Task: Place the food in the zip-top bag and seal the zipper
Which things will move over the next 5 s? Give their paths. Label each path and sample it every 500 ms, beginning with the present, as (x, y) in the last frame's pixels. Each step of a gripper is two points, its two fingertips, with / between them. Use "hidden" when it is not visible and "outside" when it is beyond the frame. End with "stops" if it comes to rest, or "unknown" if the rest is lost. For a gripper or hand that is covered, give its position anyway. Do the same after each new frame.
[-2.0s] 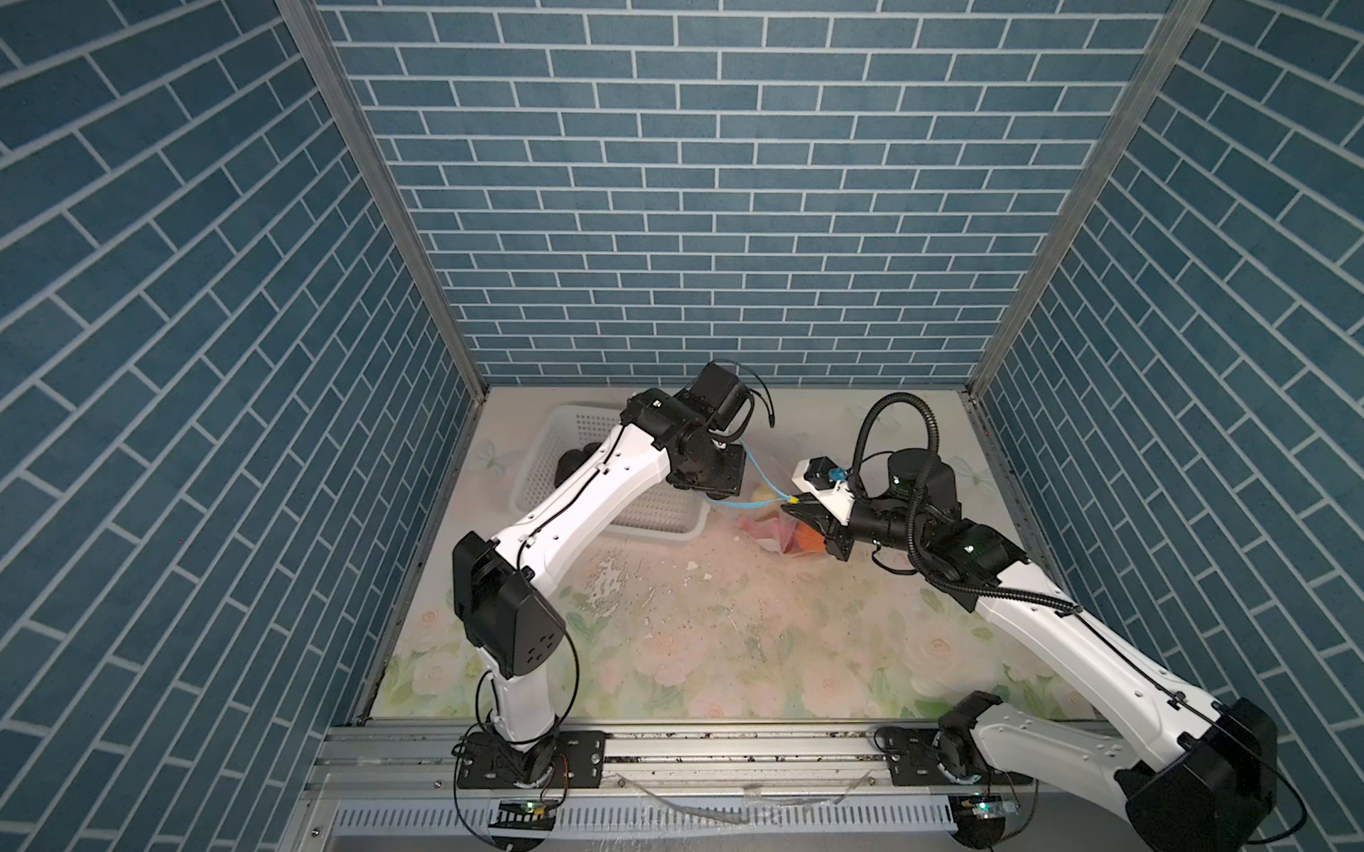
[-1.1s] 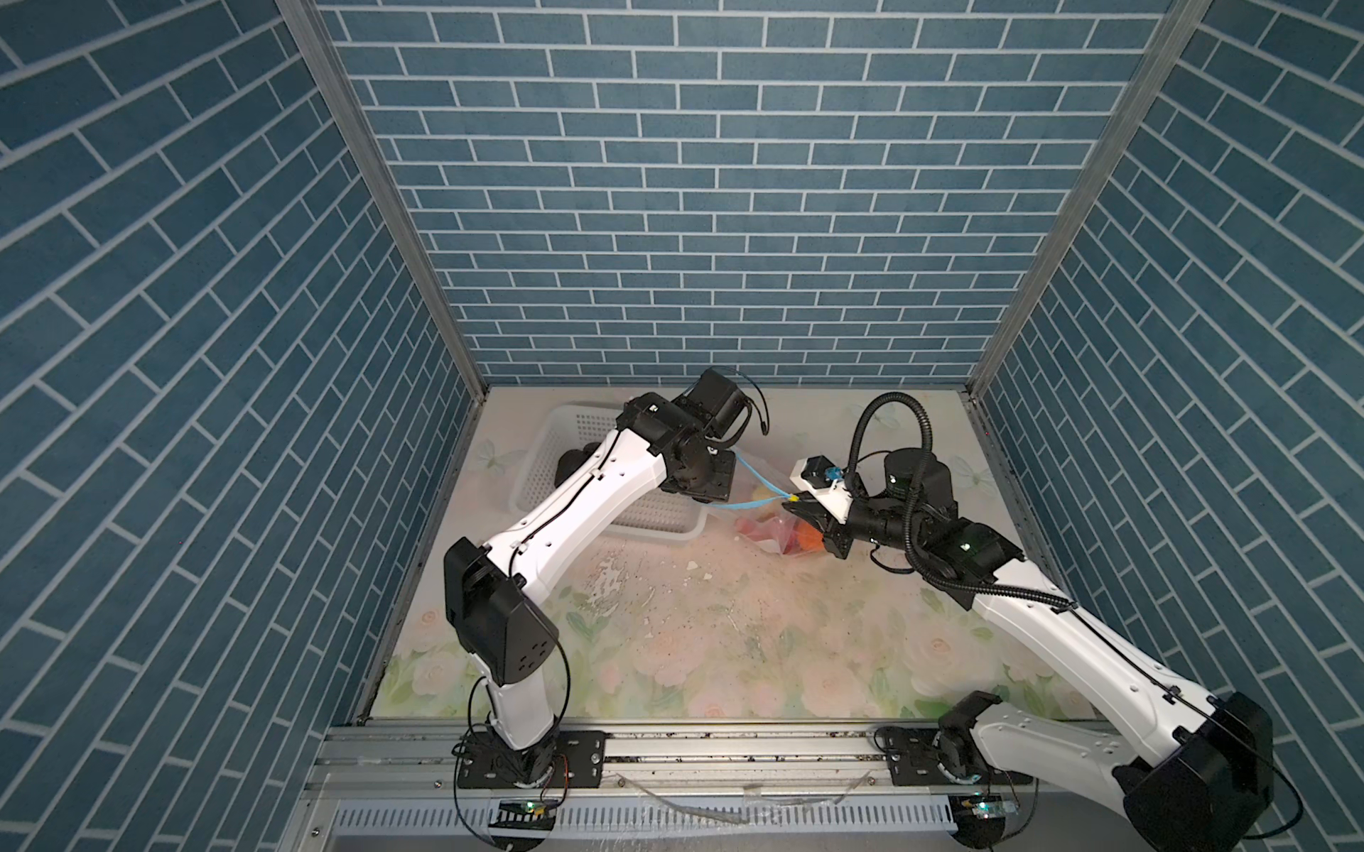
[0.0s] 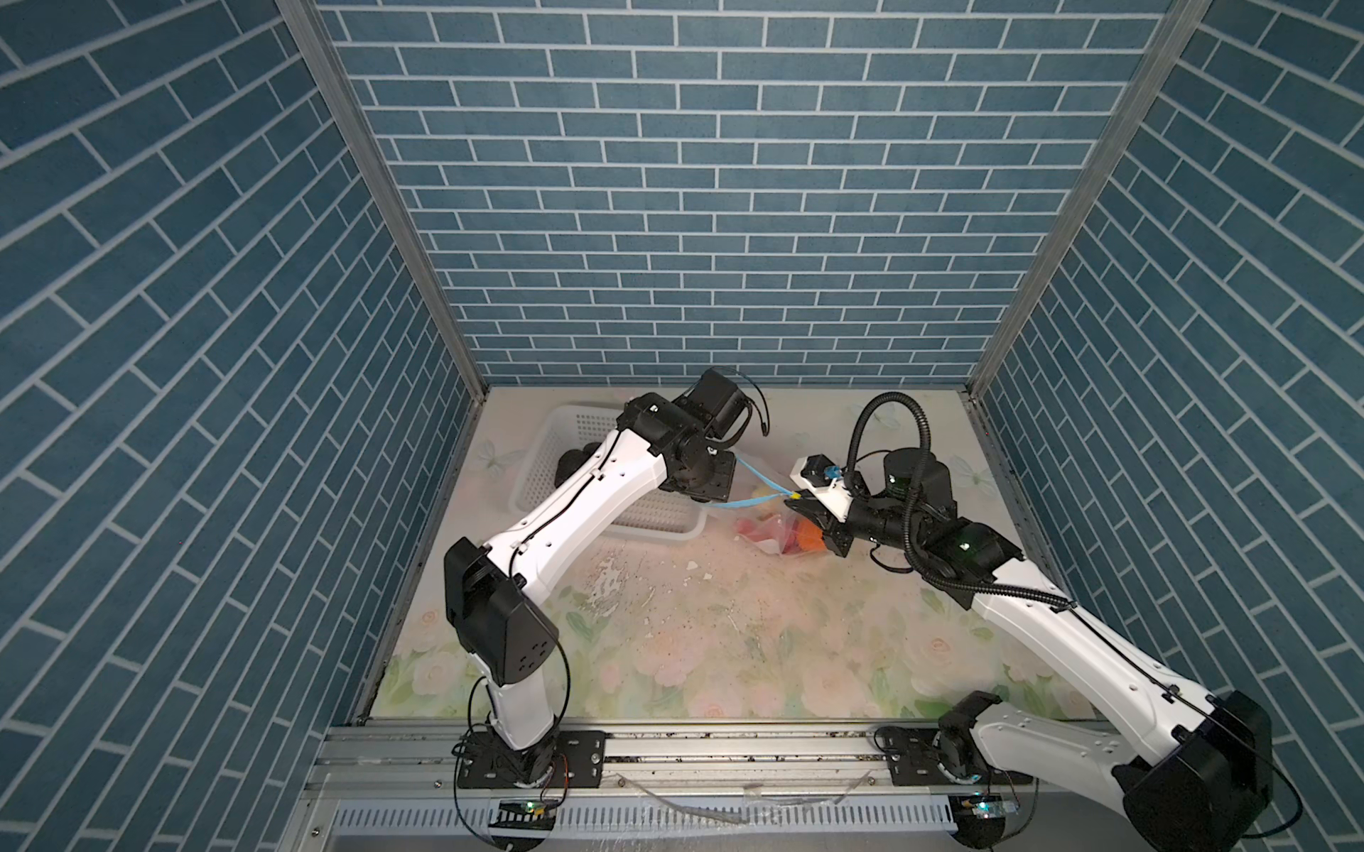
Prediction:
dark oval avocado: (571, 466) (571, 466) (571, 466) hidden (571, 466) (571, 466) (571, 466) (573, 468) (577, 470) (583, 479) (607, 480)
robot's left gripper: (688, 481)/(722, 488) (685, 480)/(722, 488) (683, 475)/(720, 483) (613, 450)/(651, 453) (564, 461)/(595, 463) (557, 458)/(590, 458) (560, 466)/(590, 466) (563, 465)/(591, 464) (566, 466)/(592, 464) (569, 471)/(597, 468) (594, 478)/(620, 470)

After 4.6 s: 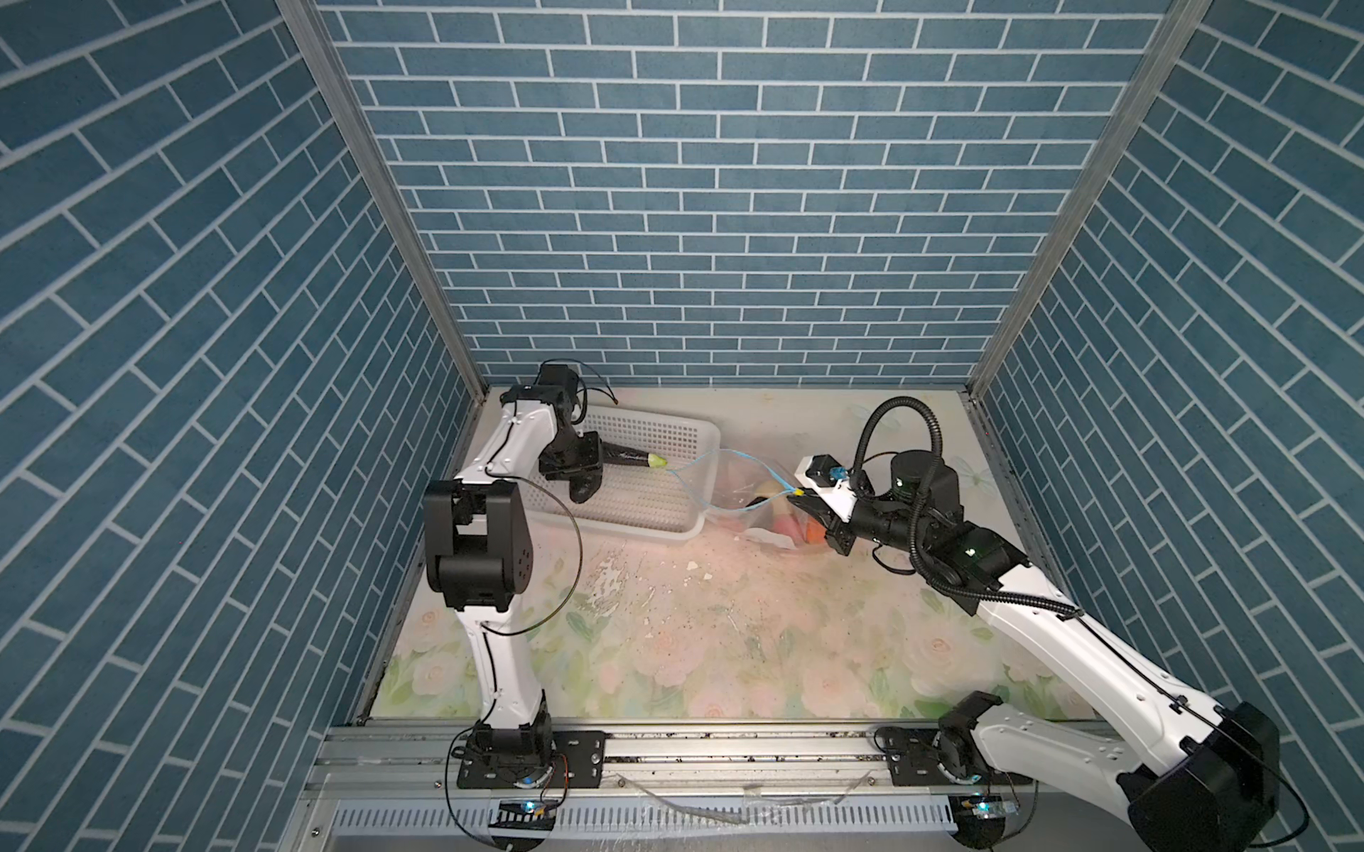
dark oval avocado: (584, 481) (613, 480) (637, 465) (659, 453) (692, 460) (706, 478) (712, 479) (714, 472) (711, 471) (710, 473) hidden
robot's left gripper: (574, 476)/(601, 472) (602, 477)/(627, 470) (625, 461)/(649, 459) (651, 445)/(673, 455) (687, 449)/(705, 474) (701, 466)/(713, 497) (707, 465)/(716, 496) (709, 457)/(718, 487) (703, 458)/(714, 487) stops

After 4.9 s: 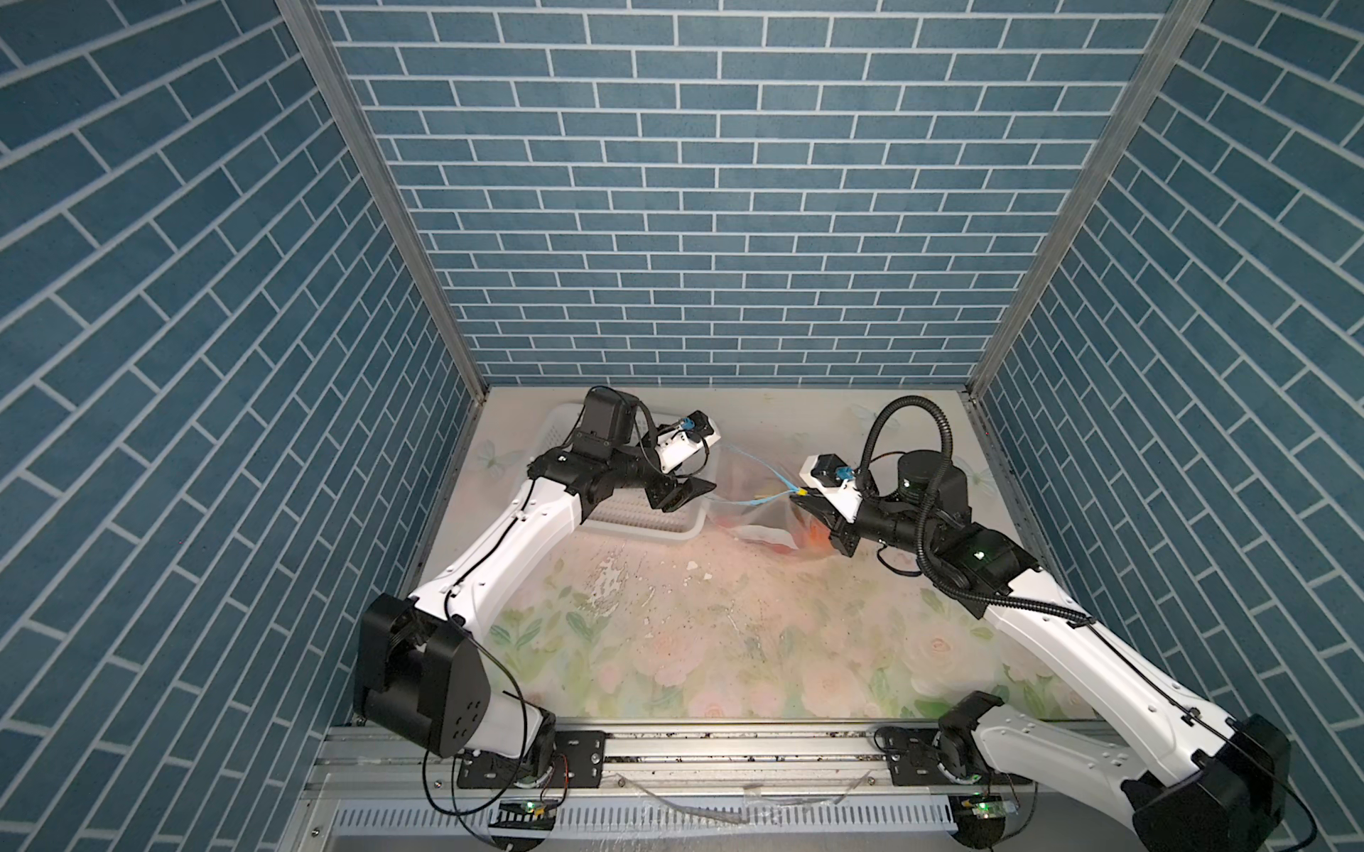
robot's left gripper: (699, 451)/(714, 487) (683, 431)/(713, 475) (629, 414)/(681, 430) (617, 429)/(661, 416) (606, 448)/(638, 421) (596, 458)/(616, 430) (592, 463)/(609, 435) (598, 461)/(613, 437) (600, 466)/(614, 443) stops

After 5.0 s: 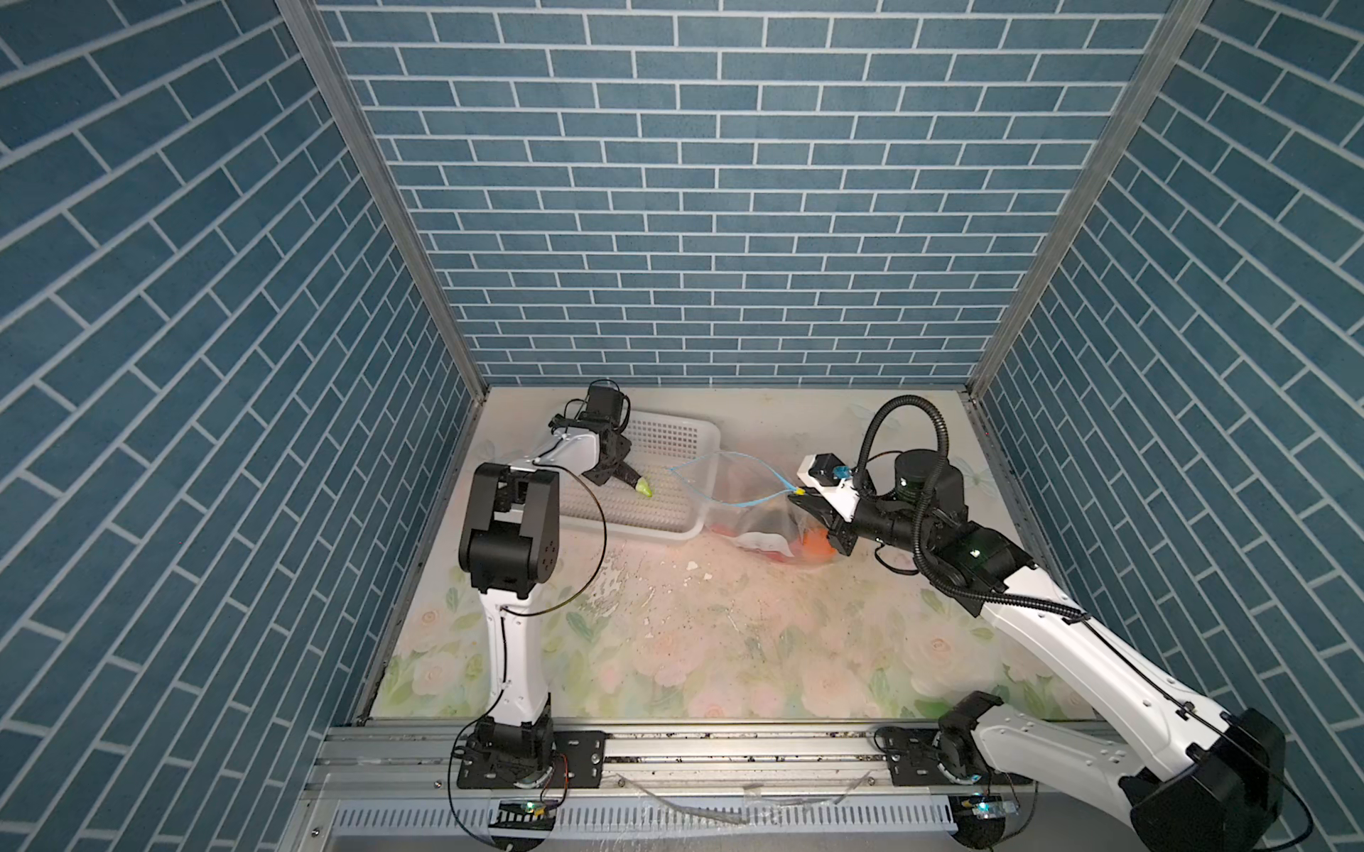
dark eggplant with green stem: (620, 469) (634, 442) (648, 421) (661, 400) (680, 411) (688, 435) stops
robot's left gripper: (601, 469)/(613, 454) (608, 434)/(625, 421) (635, 393)/(656, 389) (650, 381)/(671, 385) (672, 392)/(689, 404) (685, 416)/(700, 432) stops

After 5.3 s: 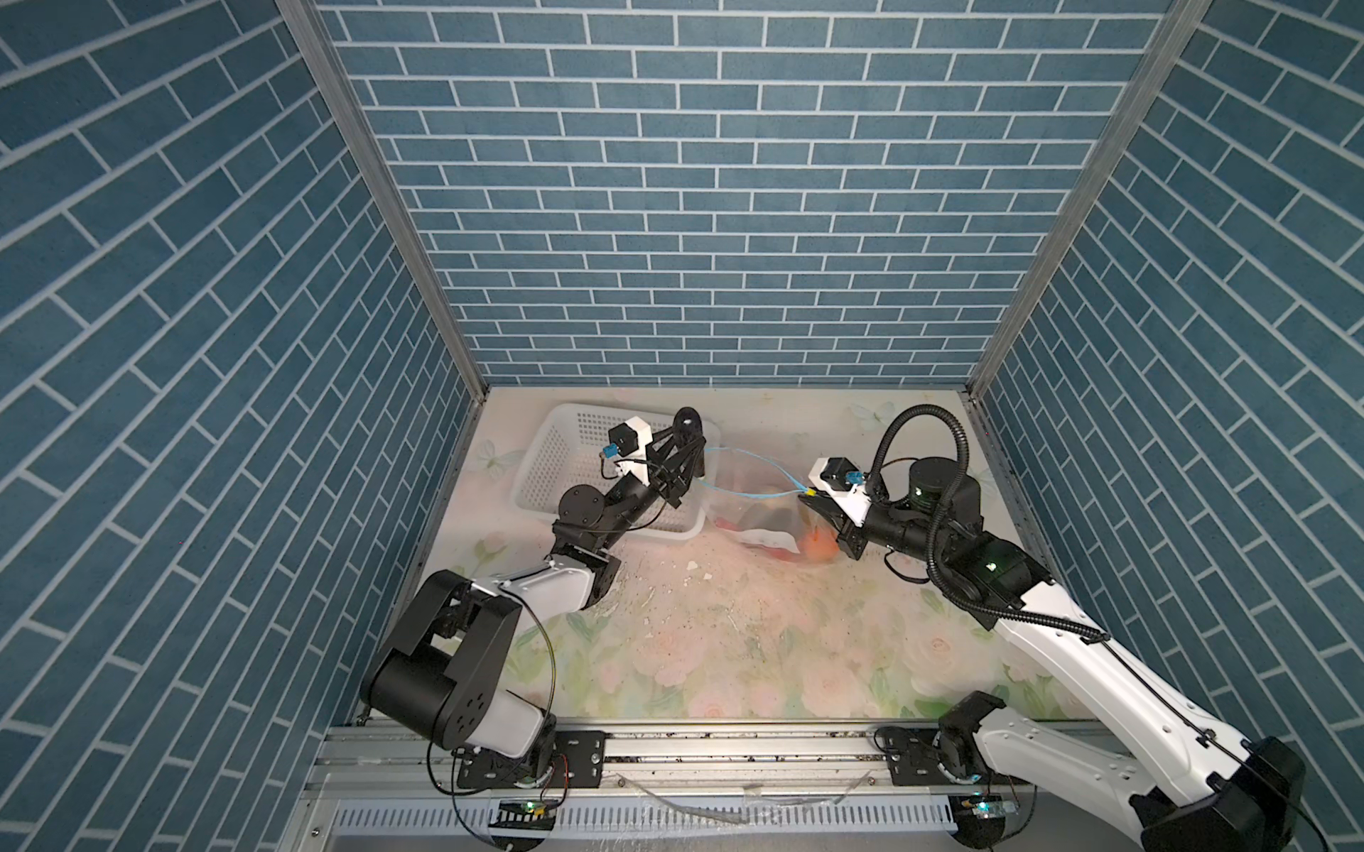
white plastic basket: (618, 471) (618, 471) (618, 471) (618, 471) (618, 471) (618, 471) (620, 463) (624, 451) (628, 437) (633, 420) (633, 415)
dark eggplant with green stem: (690, 441) (698, 450) (720, 481) (736, 508) (737, 510) stops
robot's left gripper: (686, 426)/(703, 439) (685, 426)/(704, 440) (680, 423)/(706, 440) (678, 422)/(703, 439) (628, 432)/(666, 439) (597, 507)/(648, 499) (594, 544)/(640, 522) (624, 521)/(662, 498) (629, 494)/(665, 472) (635, 473)/(669, 455) (634, 442)/(669, 446)

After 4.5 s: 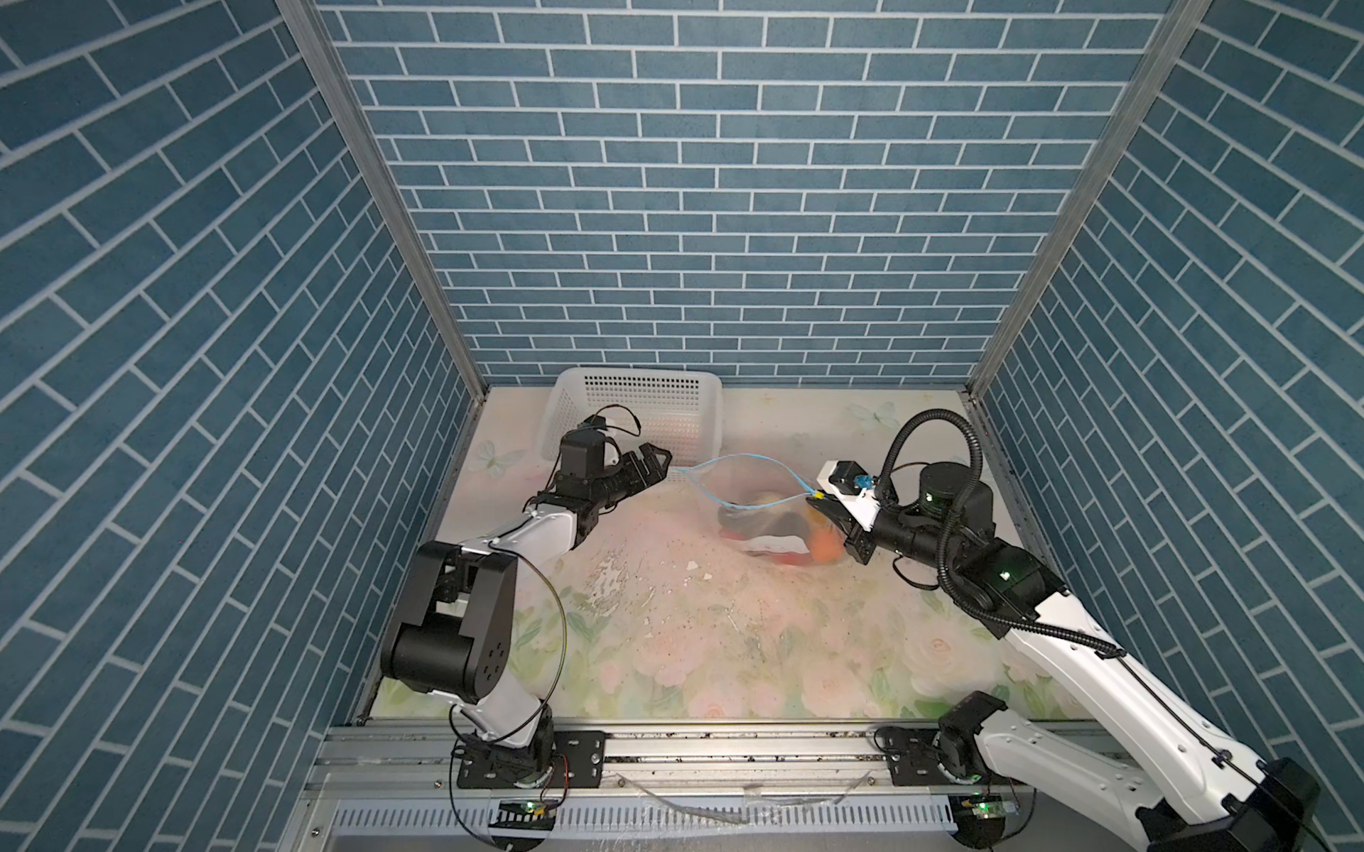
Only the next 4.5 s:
clear zip-top bag with blue zipper: (774, 509) (776, 509) (776, 512) (778, 514) (778, 516) (778, 518) (776, 518) (764, 521) (746, 533) (728, 548)
dark oval avocado: hidden (789, 526) (791, 527) (793, 530) (793, 531) (793, 532) (791, 531) (765, 527) (742, 539) (720, 554)
dark eggplant with green stem: (740, 513) (744, 518) (744, 521) (746, 529) (746, 531) (746, 532) (746, 531) (729, 537) (708, 557) (686, 581)
round orange fruit: (825, 543) (825, 543) (827, 543) (829, 543) (829, 543) (829, 543) (831, 541) (811, 544) (790, 560) (771, 578)
red food piece: (784, 554) (784, 554) (785, 554) (789, 556) (789, 556) (789, 556) (790, 556) (767, 558) (745, 574) (724, 595)
robot's left gripper: (635, 473)/(669, 455) (634, 442)/(669, 446) (664, 438)/(689, 468) (680, 453)/(694, 494) (691, 474)/(700, 507) (695, 487)/(700, 508) (697, 500)/(697, 501) (687, 487)/(688, 488) (664, 484)/(665, 485) (642, 503)/(643, 504)

